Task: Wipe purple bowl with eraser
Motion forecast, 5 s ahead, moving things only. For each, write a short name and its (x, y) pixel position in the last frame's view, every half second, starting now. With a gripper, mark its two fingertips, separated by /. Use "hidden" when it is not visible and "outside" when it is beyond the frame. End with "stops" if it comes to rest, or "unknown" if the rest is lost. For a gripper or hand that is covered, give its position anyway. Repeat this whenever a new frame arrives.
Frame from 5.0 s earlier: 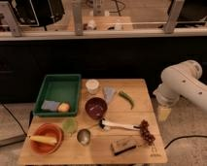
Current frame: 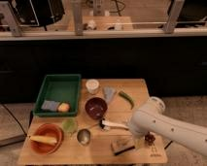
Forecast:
wooden eraser with black felt: (124, 146) (124, 146) (124, 146) (124, 146) (124, 146) (125, 145) (125, 145) (127, 143) (126, 141) (122, 145) (118, 151)
robot's right gripper: (135, 146)/(122, 123) (134, 146)/(121, 124) (133, 149)/(121, 126) (134, 151)/(122, 129) (133, 152)/(120, 130) (130, 151)/(121, 135) (129, 145)/(126, 140) (130, 139)/(129, 138) (131, 137)/(127, 131) (129, 153)/(116, 134) (130, 156)/(114, 134)

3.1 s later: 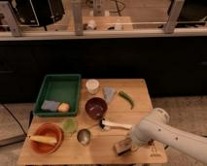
wooden eraser with black felt: (125, 145) (127, 142) (126, 140) (121, 146) (118, 151) (118, 151) (118, 151) (117, 147) (115, 143) (114, 139) (113, 135)
robot's right gripper: (129, 143)/(127, 140) (131, 138)/(130, 137) (131, 140)/(125, 131) (129, 154)/(115, 134) (130, 155)/(115, 134) (127, 158)/(112, 136) (124, 156)/(113, 139) (120, 151)/(118, 147) (122, 147)/(121, 146) (123, 142)/(123, 140) (125, 136)/(124, 135)

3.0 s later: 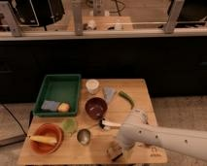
wooden eraser with black felt: (118, 151) (117, 147) (115, 143) (114, 139) (113, 135) (112, 131) (111, 128) (110, 124) (108, 120) (104, 118) (100, 116)
robot's right gripper: (124, 156)/(113, 139) (120, 151)/(118, 147) (122, 147)/(121, 146) (123, 142)/(123, 140) (125, 136)/(124, 135) (122, 131)/(121, 129) (118, 126)/(117, 125) (114, 122)/(113, 120) (109, 118)/(108, 117) (106, 115)/(105, 113) (98, 111)/(97, 110)

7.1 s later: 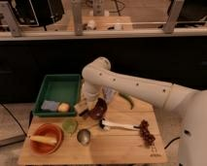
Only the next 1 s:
wooden eraser with black felt: (84, 107) (85, 104) (88, 101)
robot's right gripper: (85, 106)/(84, 105) (86, 104)/(85, 103) (89, 102)/(88, 101)

